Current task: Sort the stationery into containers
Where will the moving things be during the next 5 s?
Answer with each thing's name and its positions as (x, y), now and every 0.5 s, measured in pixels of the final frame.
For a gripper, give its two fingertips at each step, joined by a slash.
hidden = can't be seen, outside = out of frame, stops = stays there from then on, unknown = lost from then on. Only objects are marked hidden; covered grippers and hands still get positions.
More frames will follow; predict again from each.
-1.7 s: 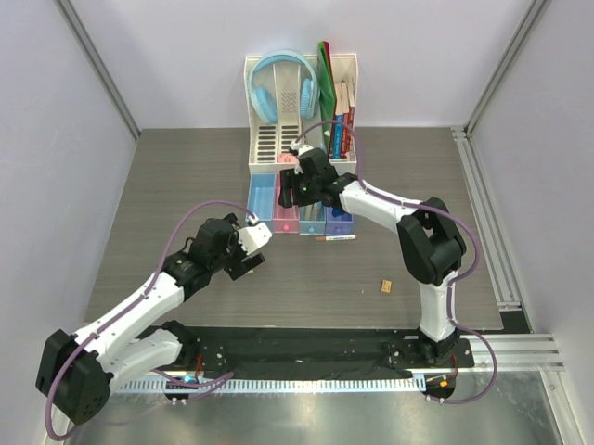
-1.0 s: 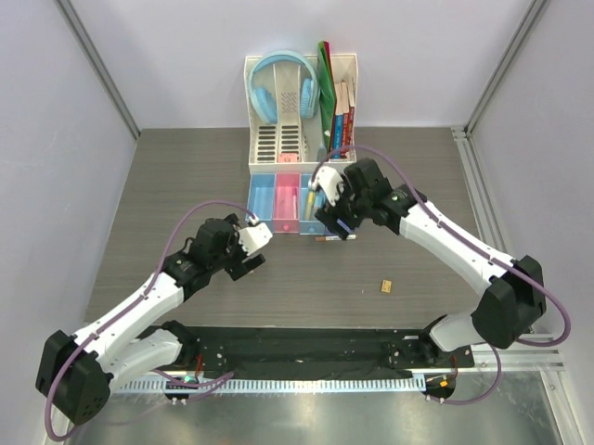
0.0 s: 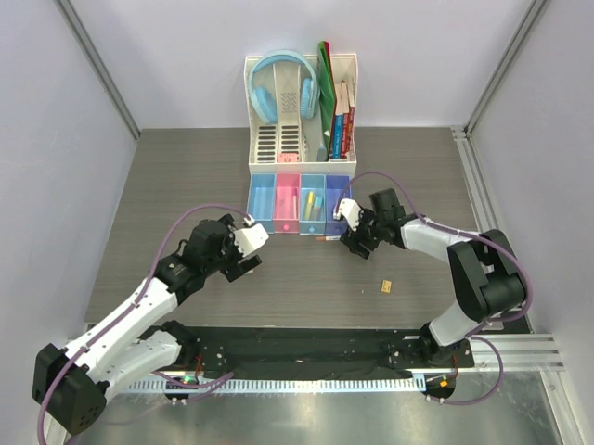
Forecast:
white marker with orange cap: (335, 238) (335, 238) (338, 248) (333, 260) (308, 205) (285, 185) (281, 181) (284, 186) (283, 199) stops
robot's left gripper: (225, 233)/(244, 260) (220, 233)/(239, 259) (219, 234)/(238, 260) (219, 235)/(237, 262) (219, 238)/(237, 265) (216, 239)/(235, 265) (216, 239)/(234, 266) (219, 242)/(236, 269) (221, 246)/(237, 273) (229, 253)/(242, 281) (239, 258)/(246, 287)
robot's right gripper: (351, 250)/(360, 231) (346, 243)/(351, 230) (352, 248)/(352, 247) (351, 264)/(351, 263) (324, 223)/(325, 223) (292, 198)/(292, 198) (288, 195)/(288, 195) (290, 201)/(290, 201) (286, 203)/(292, 203) (289, 201)/(296, 199) (341, 217)/(353, 205)

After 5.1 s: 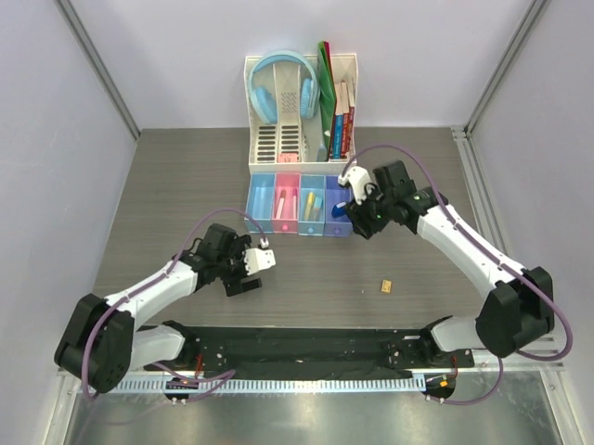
long beige eraser: hidden hidden hidden (243, 270) (243, 270) hidden hidden (244, 269) (253, 238) hidden hidden
robot's left gripper: (240, 256)/(246, 285) (242, 260)/(244, 278) (240, 269)/(241, 277) (244, 251)/(246, 263) (241, 258)/(243, 272) (240, 265)/(242, 278) (241, 267)/(243, 277) (242, 271)/(242, 272) (250, 244)/(250, 245) (260, 208)/(261, 209) (259, 201)/(260, 203)
robot's right gripper: (354, 230)/(365, 218) (380, 270)/(391, 255) (390, 288)/(400, 269) (390, 303)/(395, 282) (385, 295)/(391, 274) (384, 291)/(386, 281) (384, 290)/(386, 281) (379, 277)/(383, 267) (374, 261)/(379, 252) (374, 254)/(379, 245) (363, 236)/(369, 226)

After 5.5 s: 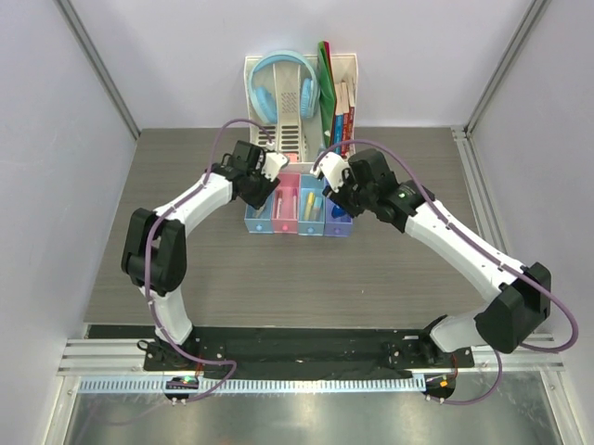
white marker with orange cap: (279, 204) (279, 204) (279, 204) (279, 204) (279, 204) (279, 204) (279, 204) (279, 205) (280, 210) (280, 218) (282, 225)
multicolored four-compartment tray: (298, 204) (298, 204) (298, 204) (298, 204) (298, 204) (298, 204) (298, 204) (299, 205) (300, 211) (300, 217) (303, 223)
robot's left gripper: (255, 195)/(264, 203) (218, 169)/(236, 181) (196, 207)/(224, 226) (198, 209)/(226, 229) (205, 203)/(232, 222) (221, 185)/(246, 202) (229, 191)/(252, 208) (232, 194)/(255, 210) (239, 198)/(261, 215) (249, 209)/(270, 228) (250, 217)/(270, 236)
robot's right gripper: (339, 203)/(346, 193) (305, 176)/(311, 167) (265, 187)/(269, 179) (259, 198)/(267, 181) (283, 181)/(299, 160) (360, 189)/(383, 175) (353, 200)/(375, 188) (345, 218)/(366, 205) (345, 228)/(365, 215) (347, 229)/(367, 215) (348, 235)/(368, 221)

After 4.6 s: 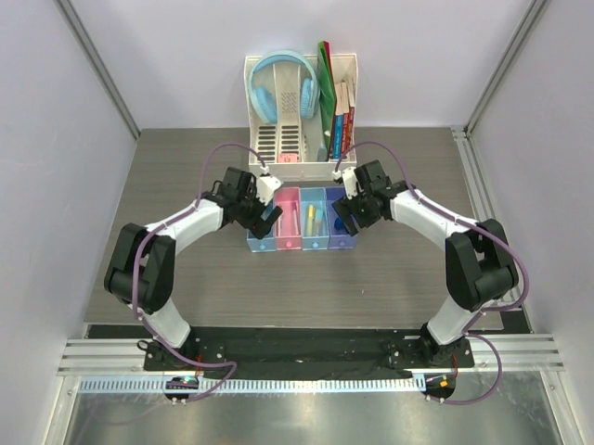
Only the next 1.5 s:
robot's left gripper: (249, 212)/(270, 231) (250, 217)/(270, 237) (249, 215)/(270, 235) (237, 182)/(262, 204)
robot's right gripper: (347, 231)/(367, 217) (347, 237)/(367, 222) (349, 239)/(372, 221) (354, 210)/(381, 190)

